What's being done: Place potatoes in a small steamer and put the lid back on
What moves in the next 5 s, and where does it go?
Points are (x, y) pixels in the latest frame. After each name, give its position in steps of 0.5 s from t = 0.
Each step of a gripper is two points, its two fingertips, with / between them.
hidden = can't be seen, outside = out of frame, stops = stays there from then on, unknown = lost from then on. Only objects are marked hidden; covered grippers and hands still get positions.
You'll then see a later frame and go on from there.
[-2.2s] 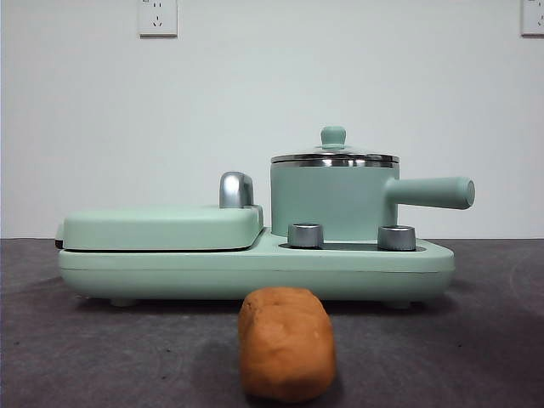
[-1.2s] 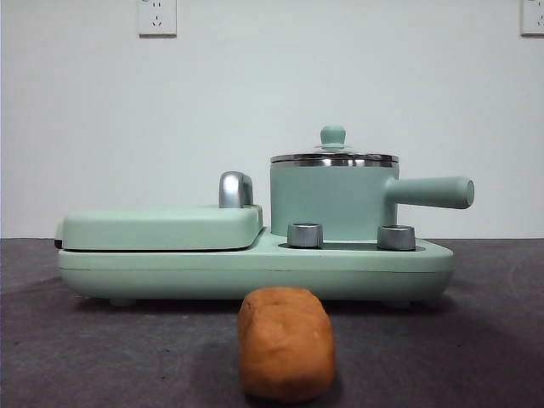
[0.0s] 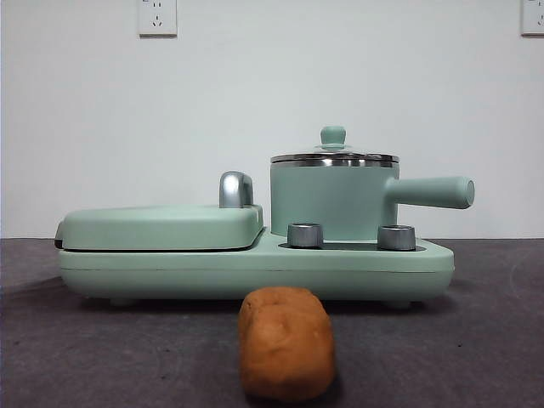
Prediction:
glass lid with green knob: (335, 150) (335, 150) (335, 150) (335, 150) (335, 150) (335, 150) (335, 150) (335, 150) (338, 137) (340, 115) (260, 63)
left gripper: outside outside outside outside (269, 70)/(323, 42) (298, 116)/(351, 99) (310, 141)/(363, 131) (321, 142)/(357, 137) (326, 125)/(352, 123) (328, 101)/(353, 98) (250, 43)/(274, 40)

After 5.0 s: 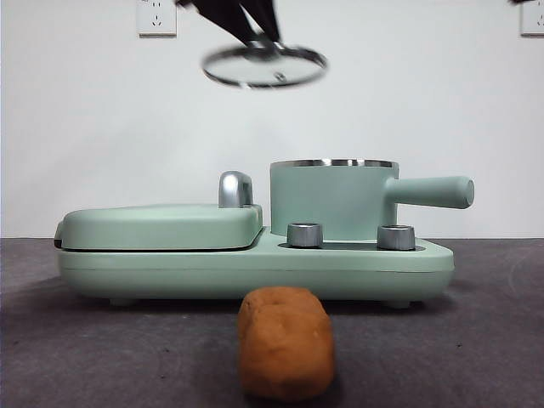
glass lid with green knob: (264, 64) (186, 52) (156, 56) (152, 57) stops
orange-brown potato: (286, 344) (286, 344) (286, 344) (278, 345) (268, 328) (277, 246) (303, 105) (327, 132) hidden hidden hidden
left gripper: (254, 44)/(278, 41) (175, 33)/(201, 33) (145, 37)/(171, 38) (140, 37)/(167, 38) stops
right gripper: outside (306, 75)/(417, 146) (216, 242)/(359, 277) (199, 321)/(324, 331) (218, 320)/(312, 312) (234, 238)/(316, 229) (276, 98)/(332, 101) (305, 126)/(348, 128) (313, 173)/(346, 172) (317, 177)/(353, 177) (320, 118)/(369, 126)

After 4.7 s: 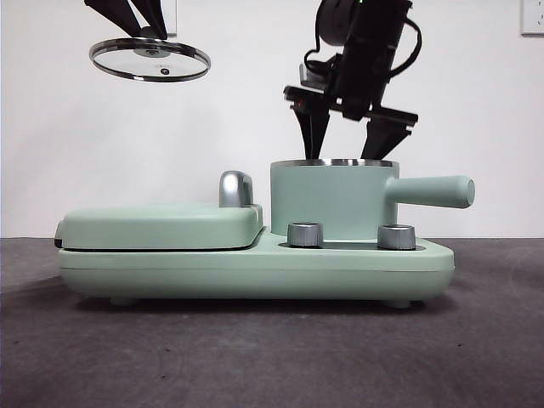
glass lid with green knob: (150, 58) (151, 58) (162, 57) (203, 50) (267, 52) (317, 100) (329, 141) (332, 147) (336, 148) stops
left gripper: (139, 37)/(166, 39) (139, 37)/(166, 39) (150, 35)/(177, 37) (191, 27)/(217, 27) (253, 29)/(280, 27) (304, 81)/(330, 78) (318, 126)/(343, 124) (321, 135)/(346, 132) (324, 136)/(350, 134) (319, 137)/(349, 134) (306, 122)/(352, 111)
right gripper: (314, 175)/(357, 176) (326, 77)/(378, 90) (346, 31)/(403, 47) (411, 8)/(469, 35) (477, 1)/(529, 39) outside outside outside outside outside outside

